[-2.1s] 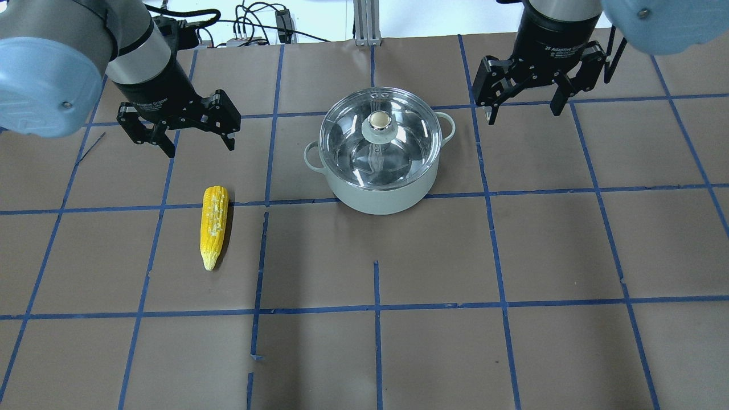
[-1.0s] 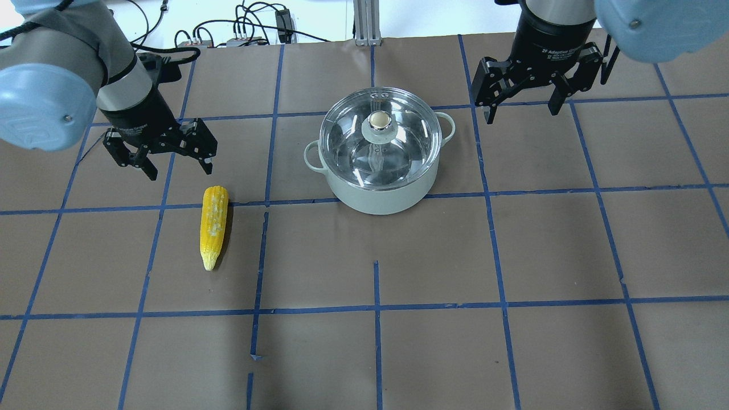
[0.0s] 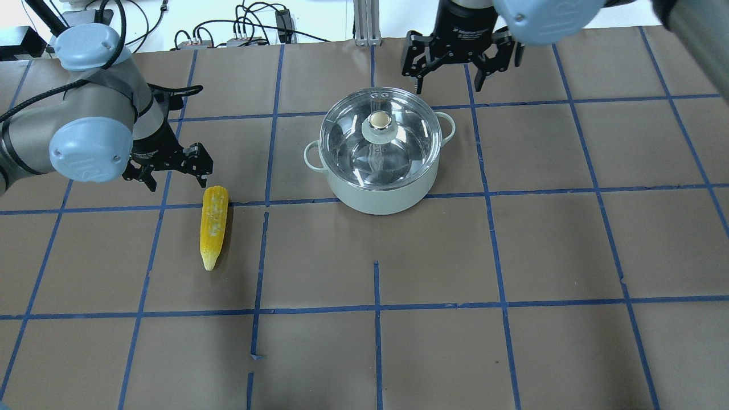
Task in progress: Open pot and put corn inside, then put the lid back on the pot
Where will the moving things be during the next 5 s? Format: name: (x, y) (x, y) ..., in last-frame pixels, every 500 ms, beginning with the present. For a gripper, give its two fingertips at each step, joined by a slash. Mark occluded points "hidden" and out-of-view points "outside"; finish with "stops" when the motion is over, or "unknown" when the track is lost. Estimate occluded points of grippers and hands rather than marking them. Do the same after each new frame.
yellow corn cob: (213, 227) (213, 227) (213, 227) (213, 227) (213, 226) (210, 222) (200, 208) (220, 174) (273, 155) (336, 142) (384, 133)
glass pot lid with knob: (379, 138) (379, 138) (379, 138) (379, 138) (379, 137) (387, 133) (417, 121) (496, 116) (526, 117) (537, 121) (546, 123)
robot's left gripper: (156, 188)/(202, 184) (175, 209)/(218, 203) (190, 210)/(230, 204) (196, 216)/(235, 214) (198, 218)/(235, 217) (207, 213)/(222, 212) (198, 194)/(209, 193) (206, 155)/(219, 153) (280, 145)/(293, 142) (346, 121)/(357, 117) (370, 119)/(381, 116)
robot's right gripper: (420, 91)/(473, 89) (368, 118)/(415, 117) (363, 127)/(405, 126) (362, 126)/(400, 125) (369, 129)/(394, 128) (368, 121)/(393, 120) (399, 110)/(425, 108) (488, 98)/(513, 96) (535, 109)/(558, 107) stops

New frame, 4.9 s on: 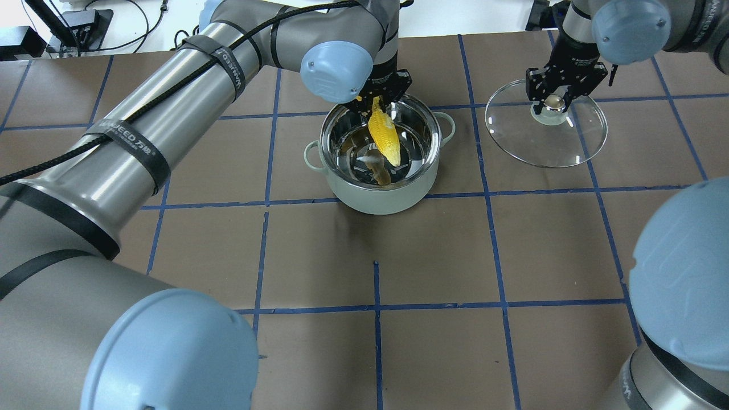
yellow corn cob: (384, 132) (383, 134) (382, 136) (381, 142) (380, 149) stops
glass pot lid with knob: (546, 123) (547, 122) (547, 121) (548, 121) (548, 116) (536, 104) (474, 103) (416, 118) (399, 124) (383, 130) (382, 129)
robot's left gripper: (369, 118)/(379, 115) (371, 124)/(380, 121) (371, 123)/(380, 121) (369, 120)/(384, 117) (352, 119)/(394, 113) (314, 105)/(357, 101) (233, 109)/(281, 107) (183, 145)/(234, 141) (171, 155)/(224, 149) stops
robot's right gripper: (538, 111)/(561, 110) (538, 110)/(561, 109) (539, 109)/(563, 107) (539, 108)/(563, 106) (540, 107)/(563, 105) (532, 89)/(557, 87) (467, 87)/(493, 84) (390, 111)/(416, 110) (376, 120)/(401, 119) (371, 114)/(396, 113) (371, 113)/(395, 112)

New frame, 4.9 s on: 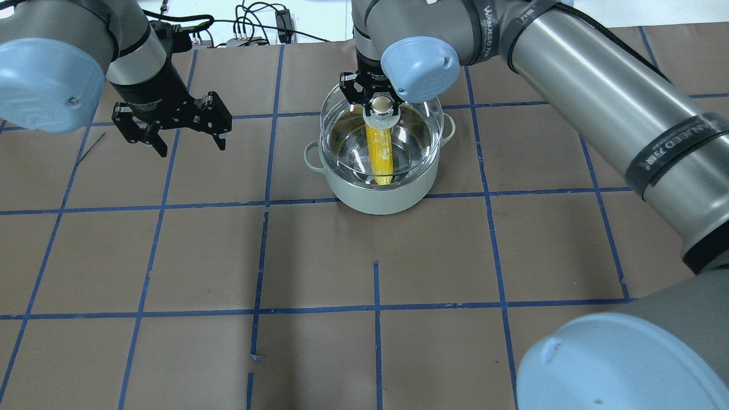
robot's left gripper: (168, 153)/(222, 146) (181, 152)/(233, 144) (177, 152)/(229, 144) (167, 153)/(219, 143) (168, 152)/(220, 143) (167, 147)/(220, 137) (160, 147)/(214, 138) (156, 147)/(210, 139) (156, 148)/(210, 140) (151, 152)/(206, 145) (153, 154)/(208, 147)
robot's right gripper: (370, 113)/(395, 112) (371, 116)/(395, 115) (369, 118)/(393, 117) (370, 121)/(394, 120) (369, 124)/(393, 123) (369, 126)/(393, 126) (368, 127)/(393, 126) (363, 124)/(400, 123) (390, 112)/(436, 107) (466, 101)/(518, 91) (498, 121)/(555, 111)

